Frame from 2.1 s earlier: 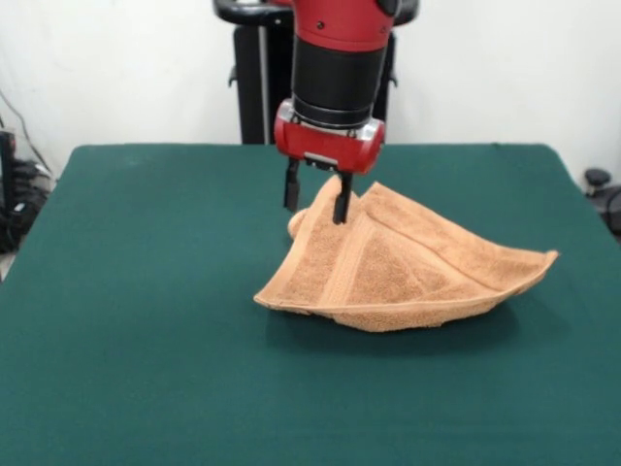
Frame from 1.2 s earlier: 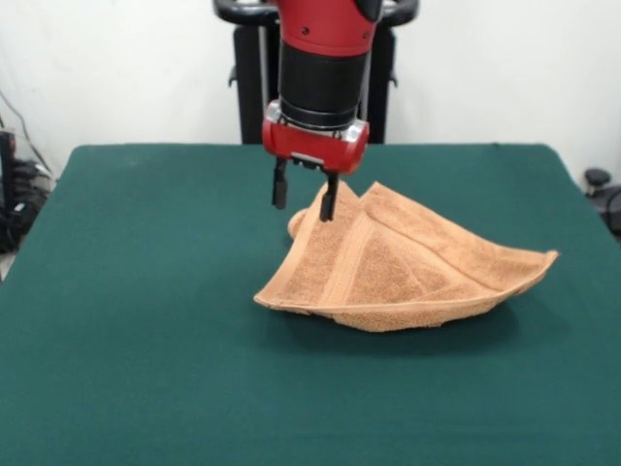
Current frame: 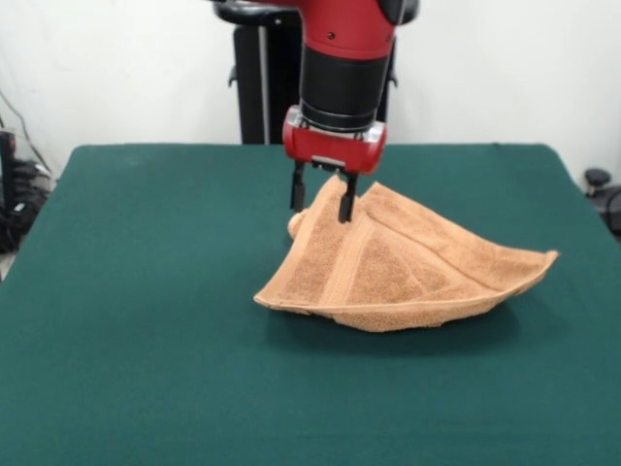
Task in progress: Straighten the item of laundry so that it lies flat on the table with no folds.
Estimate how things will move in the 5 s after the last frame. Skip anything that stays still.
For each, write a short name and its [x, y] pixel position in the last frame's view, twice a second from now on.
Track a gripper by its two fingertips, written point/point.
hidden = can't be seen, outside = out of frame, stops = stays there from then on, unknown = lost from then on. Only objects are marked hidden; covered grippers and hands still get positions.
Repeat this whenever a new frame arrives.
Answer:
gripper: [338, 220]/[304, 212] [338, 219]/[304, 211] [338, 219]/[304, 210] [337, 218]/[303, 210] [331, 217]/[298, 208] [343, 222]/[309, 214] [332, 226]/[299, 217] [325, 215]/[292, 206] [321, 196]/[291, 186] [325, 178]/[296, 166] [332, 196]/[304, 185]

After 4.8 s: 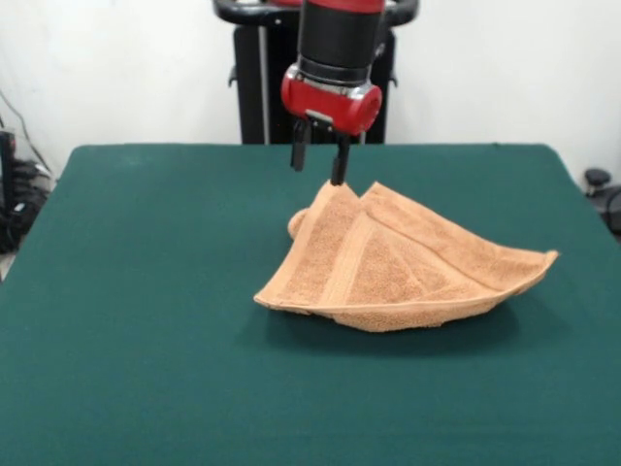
orange towel: [393, 265] [393, 265] [393, 265] [393, 265] [393, 265] [394, 265] [392, 266] [392, 266] [391, 268] [390, 273] [392, 282]
gripper: [328, 179]/[300, 167] [334, 207]/[305, 197] [328, 225]/[301, 214] [325, 230]/[300, 219] [326, 230]/[300, 219] [333, 230]/[307, 219] [323, 225]/[322, 225] [323, 225]/[323, 225] [319, 225]/[319, 225] [306, 234]/[306, 234] [310, 265]/[310, 265]

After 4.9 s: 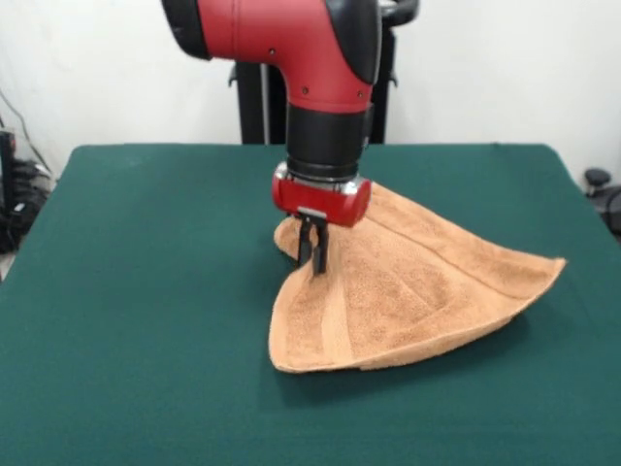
orange towel: [392, 282] [394, 291] [399, 301] [405, 309] [409, 311] [411, 312] [413, 313] [413, 315] [413, 316] [419, 323] [432, 335]
gripper: [310, 265]/[310, 265] [314, 299]/[314, 299] [316, 316]/[316, 316] [328, 342]/[328, 342] [331, 344]/[331, 344] [339, 337]/[339, 337] [350, 341]/[350, 341] [350, 347]/[350, 347] [347, 354]/[347, 354] [367, 367]/[333, 382] [386, 396]/[351, 413]

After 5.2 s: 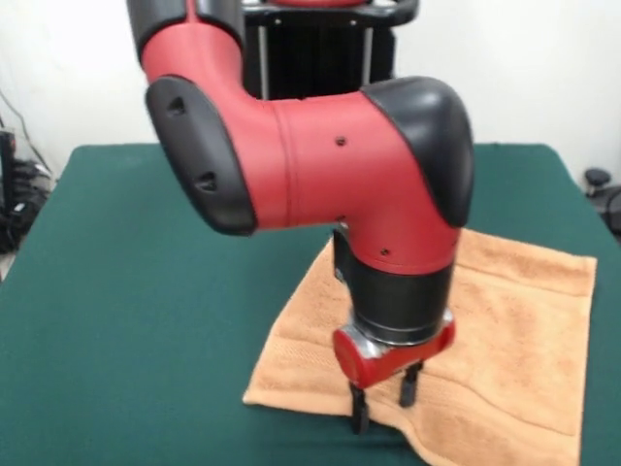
orange towel: [437, 340] [452, 340] [451, 345] stops
gripper: [406, 411]/[371, 428] [470, 413]/[438, 432] [553, 290]/[519, 310] [564, 196]/[521, 212] [482, 247]/[436, 262] [432, 281]/[387, 294] [429, 287]/[385, 300] [447, 300]/[407, 313] [468, 313]/[427, 327] [454, 320]/[413, 332] [441, 331]/[400, 343]

